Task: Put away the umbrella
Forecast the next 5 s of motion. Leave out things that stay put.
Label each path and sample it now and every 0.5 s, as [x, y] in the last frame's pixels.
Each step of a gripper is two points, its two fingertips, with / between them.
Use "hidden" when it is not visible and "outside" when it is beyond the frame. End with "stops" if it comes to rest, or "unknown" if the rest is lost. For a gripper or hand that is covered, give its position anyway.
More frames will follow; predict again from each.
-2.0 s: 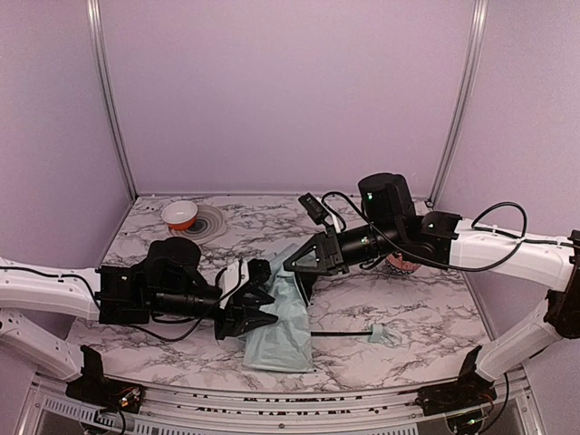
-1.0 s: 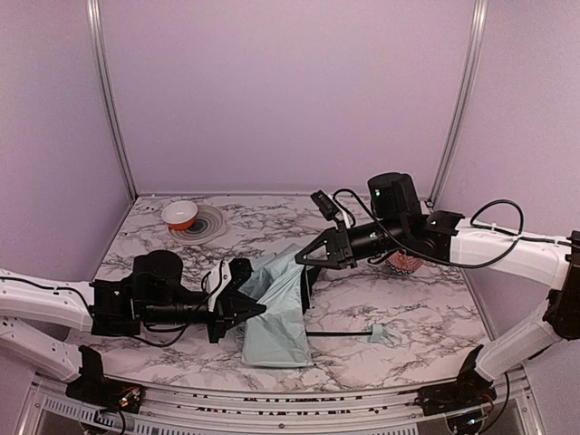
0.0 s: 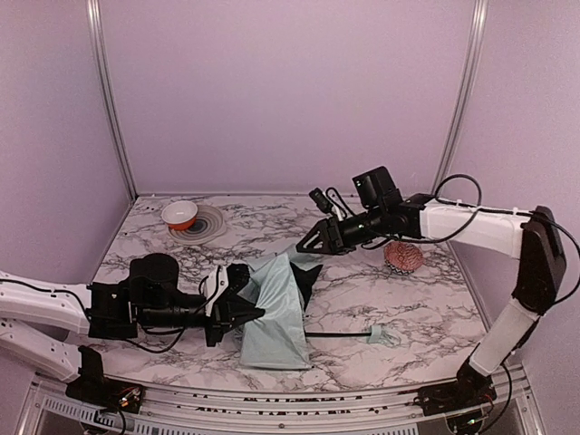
mint green umbrella: [288, 312] [287, 302] [288, 298] [286, 301] [286, 299] [285, 303] [283, 302] [284, 290] stops
robot's left gripper: [263, 310]/[263, 311] [263, 264]/[264, 264] [267, 272]/[267, 272] [266, 264]/[266, 264] [267, 258]/[268, 258] [243, 227]/[256, 233] [268, 262]/[281, 270] [268, 275]/[276, 280] [232, 252]/[253, 258] [246, 244]/[257, 268] [267, 270]/[269, 300]
robot's right gripper: [298, 249]/[308, 250] [285, 290]/[291, 291] [306, 251]/[315, 254] [276, 264]/[284, 267] [276, 280]/[283, 281] [271, 288]/[271, 288] [262, 292]/[262, 292] [278, 264]/[278, 264] [279, 287]/[279, 287] [275, 282]/[275, 282] [268, 275]/[269, 276]

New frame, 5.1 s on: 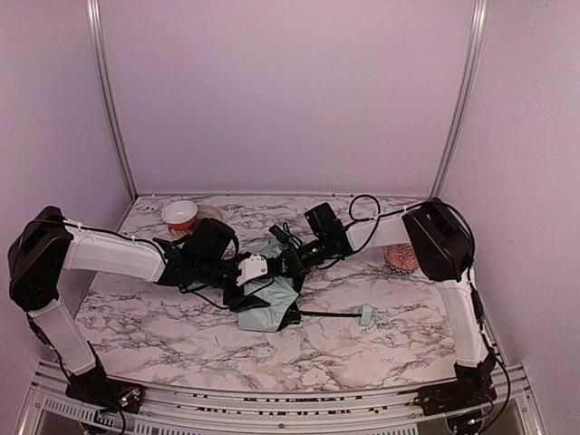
mint green umbrella: [282, 291] [283, 288] [283, 288] [285, 274] [277, 245] [274, 222] [278, 215] [288, 207] [288, 202] [288, 207] [285, 208]
robot's left gripper: [266, 276]/[268, 306] [264, 296]/[263, 324] [262, 298]/[263, 327] [253, 275]/[260, 310] [219, 255]/[230, 288] [220, 261]/[234, 289] [238, 251]/[251, 276] [209, 250]/[229, 275] [227, 169]/[247, 201] [231, 196]/[258, 216] [232, 228]/[255, 251]
robot's right gripper: [269, 274]/[271, 275] [306, 258]/[315, 256] [313, 324]/[320, 317] [316, 321]/[316, 320] [318, 266]/[319, 265] [317, 235]/[317, 233] [319, 230]/[319, 229] [344, 194]/[345, 192] [333, 192]/[334, 190] [327, 194]/[328, 192] [328, 196]/[329, 194]

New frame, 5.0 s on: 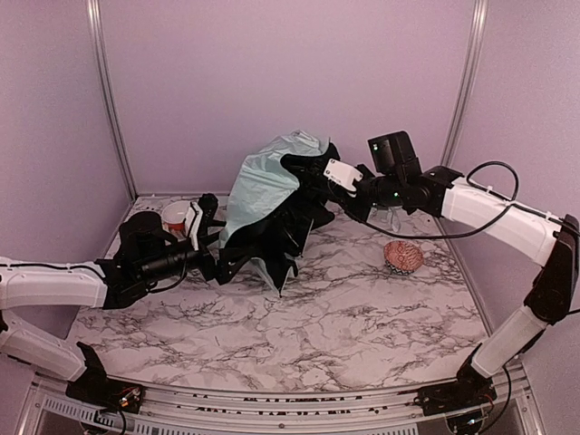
mint green umbrella: [285, 208] [286, 249] [286, 280] [290, 262] [294, 220] [302, 181] [304, 164] [301, 167] [290, 183] [287, 188] [295, 195]
robot's left gripper: [232, 226]/[254, 251] [214, 221]/[229, 242] [222, 255]/[238, 268] [229, 276]/[245, 291] [229, 247]/[242, 267] [219, 195]/[225, 212] [255, 194]/[269, 229] [274, 206]/[274, 207] [256, 168]/[257, 168] [258, 187]/[258, 187] [257, 201]/[269, 214]
robot's right gripper: [330, 197]/[330, 195] [329, 245]/[330, 244] [324, 295]/[328, 287] [324, 294]/[325, 293] [335, 234]/[336, 232] [346, 181]/[346, 180] [346, 159]/[346, 157] [342, 166]/[343, 164] [318, 196]/[318, 194] [316, 215]/[317, 213] [337, 204]/[337, 202]

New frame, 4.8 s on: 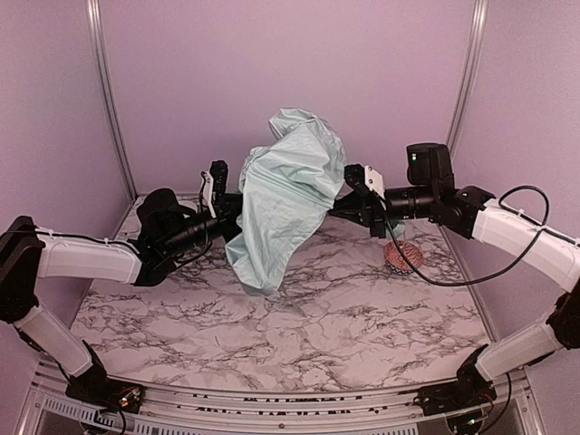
mint green umbrella: [292, 197] [303, 192] [301, 171] [298, 164] [290, 190] [274, 272] [267, 306] [267, 307] [269, 302] [269, 313] [272, 322]
robot's left gripper: [261, 198]/[265, 203] [241, 214]/[260, 241] [243, 257]/[251, 287] [267, 264]/[272, 288] [262, 269]/[262, 269] [265, 235]/[265, 235] [265, 243]/[265, 243] [261, 230]/[267, 242] [211, 175]/[238, 193] [191, 165]/[218, 180] [209, 184]/[224, 196]
robot's right gripper: [329, 212]/[329, 210] [344, 196]/[344, 194] [343, 170]/[343, 168] [342, 160]/[342, 158] [339, 171]/[339, 170] [314, 298]/[314, 296] [309, 338]/[308, 337] [307, 337]/[306, 336] [308, 332]/[308, 330] [308, 329]/[307, 328] [313, 336]/[313, 335]

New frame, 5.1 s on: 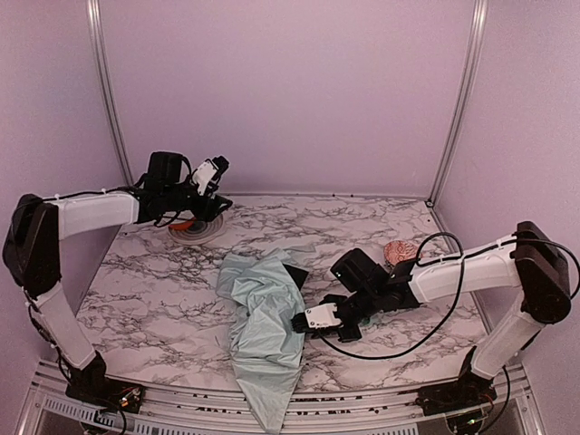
mint green umbrella: [273, 324] [279, 325] [281, 326] [283, 326] [284, 325] [287, 321] [290, 319] stops
robot's left gripper: [217, 189]/[231, 205] [263, 286]/[255, 325] [253, 275]/[254, 313] [242, 277]/[246, 306] [249, 296]/[253, 316] [257, 302]/[258, 303] [262, 293]/[262, 294] [255, 268]/[257, 280] [279, 288]/[282, 304] [279, 287]/[281, 297] [273, 291]/[273, 292]
robot's right gripper: [313, 337]/[313, 335] [311, 339]/[307, 317] [323, 310]/[323, 279] [302, 282]/[308, 271] [300, 279]/[300, 279] [313, 273]/[313, 273] [335, 279]/[335, 279] [330, 271]/[330, 271] [333, 288]/[340, 286] [315, 310]/[316, 309] [331, 296]/[331, 296]

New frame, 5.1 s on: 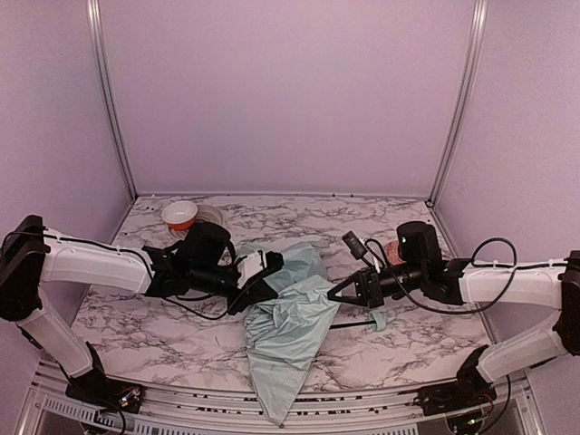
mint green umbrella: [292, 319] [301, 317] [299, 315] [300, 315] [300, 316] [296, 317] [291, 314] [287, 311] [285, 309] [285, 306] [286, 296]
robot's left gripper: [275, 296]/[275, 296] [286, 298]/[286, 298] [270, 292]/[272, 306] [287, 260]/[294, 279] [289, 288]/[289, 288] [289, 277]/[289, 278] [278, 260]/[279, 261] [271, 285]/[271, 286] [270, 290]/[270, 290] stops
robot's right gripper: [329, 294]/[329, 294] [307, 251]/[307, 251] [304, 282]/[304, 282] [305, 282]/[305, 282] [300, 253]/[307, 252] [301, 274]/[310, 273] [289, 296]/[291, 296] [327, 265]/[333, 266] [287, 346]/[284, 295] [261, 337]/[261, 333] [282, 267]/[282, 267]

